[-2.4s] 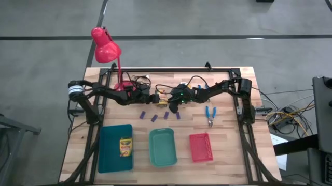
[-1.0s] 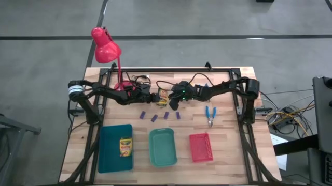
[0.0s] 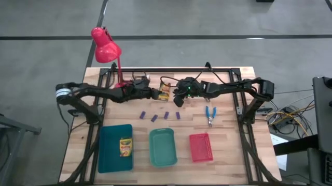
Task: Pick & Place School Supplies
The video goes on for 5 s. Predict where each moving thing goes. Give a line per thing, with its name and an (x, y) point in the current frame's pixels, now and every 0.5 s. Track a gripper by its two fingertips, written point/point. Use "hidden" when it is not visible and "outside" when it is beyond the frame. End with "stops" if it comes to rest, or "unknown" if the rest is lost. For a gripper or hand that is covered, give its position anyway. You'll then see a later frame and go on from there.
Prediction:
yellow crayon box: (164, 91) (152, 92) (138, 111) (122, 134) (113, 144) stops
robot's left gripper: (161, 92)/(162, 92) (149, 91)/(150, 91) (136, 110)/(136, 110) (120, 130)/(120, 131) (111, 142)/(112, 142) (113, 142)/(114, 144) (113, 142)/(115, 145) (112, 141)/(114, 143) (131, 119)/(133, 122) (149, 97)/(151, 99) (163, 102)/(164, 106)
robot's right gripper: (173, 92)/(174, 91) (175, 88)/(176, 86) (179, 89)/(180, 87) (183, 95)/(184, 93) (182, 93)/(182, 91) (182, 93)/(182, 91) (182, 93)/(182, 91) (182, 93)/(182, 91) (181, 92)/(182, 90) (182, 93)/(183, 91) (185, 94)/(186, 92)

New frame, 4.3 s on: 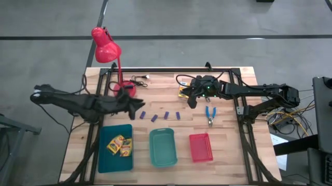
robot's left gripper: (143, 101)/(145, 103) (157, 99)/(159, 103) (164, 92)/(165, 96) (152, 90)/(153, 94) (148, 87)/(148, 91) stops
robot's right gripper: (181, 92)/(182, 91) (185, 96)/(185, 94) (184, 92)/(185, 91) (184, 93)/(185, 91) (184, 92)/(185, 91) (185, 92)/(186, 90) (184, 95)/(185, 91) (183, 98)/(184, 95) (184, 100)/(186, 96) (186, 99)/(187, 94) (186, 98)/(188, 93)

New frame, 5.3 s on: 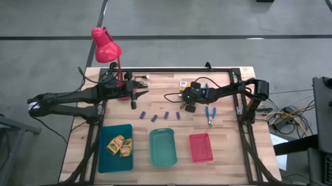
yellow crayon box: (185, 89) (185, 89) (184, 89) (183, 90) (180, 95) (179, 97) (177, 100) stops
robot's left gripper: (148, 87)/(149, 91) (148, 87)/(149, 91) (148, 87)/(149, 91) (148, 87)/(149, 91) (148, 87)/(148, 91) (148, 87)/(148, 91) (148, 87)/(149, 91) (149, 89)/(150, 92) (158, 100)/(158, 104) (165, 99)/(165, 103) (169, 99)/(169, 102)
robot's right gripper: (186, 98)/(187, 94) (186, 96)/(186, 95) (186, 95)/(186, 95) (183, 94)/(183, 94) (186, 97)/(186, 97) (188, 107)/(188, 107) (185, 103)/(185, 103) stops

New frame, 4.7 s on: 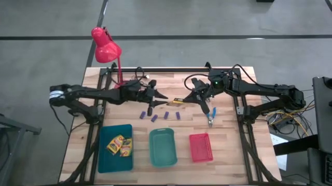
robot's right gripper: (183, 101)/(183, 101) (183, 101)/(183, 101) (183, 101)/(183, 101) (182, 98)/(182, 98) (182, 97)/(182, 97) (181, 96)/(181, 96) (181, 96)/(181, 96) (181, 96)/(181, 96) (181, 95)/(181, 95) (181, 95)/(181, 95) (181, 96)/(180, 92)

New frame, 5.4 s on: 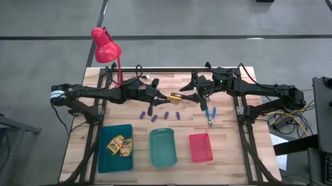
yellow crayon box: (175, 98) (175, 98) (173, 99) (164, 101) (147, 109) (137, 119) (127, 129) (119, 136) stops
robot's left gripper: (170, 100)/(170, 101) (170, 100)/(170, 101) (170, 100)/(170, 101) (159, 103)/(159, 104) (140, 112)/(140, 113) (119, 133)/(120, 133) (113, 137)/(114, 138) (115, 137)/(116, 138) (111, 137)/(114, 140) (104, 144)/(107, 146) (122, 143)/(123, 146)

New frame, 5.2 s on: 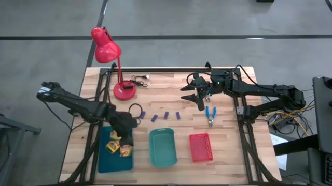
robot's left gripper: (132, 143)/(132, 146) (146, 110)/(148, 113) (141, 103)/(143, 106) (141, 104)/(143, 106) (141, 105)/(144, 106) (141, 107)/(143, 110) (145, 108)/(146, 111) stops
robot's right gripper: (181, 97)/(181, 90) (182, 97)/(182, 92) (182, 96)/(183, 91) (182, 96)/(183, 91) (182, 96)/(183, 91) (182, 96)/(183, 91) (182, 96)/(183, 91) (182, 96)/(183, 91) (182, 93)/(184, 89) (191, 89)/(195, 87) (200, 85)/(205, 84)

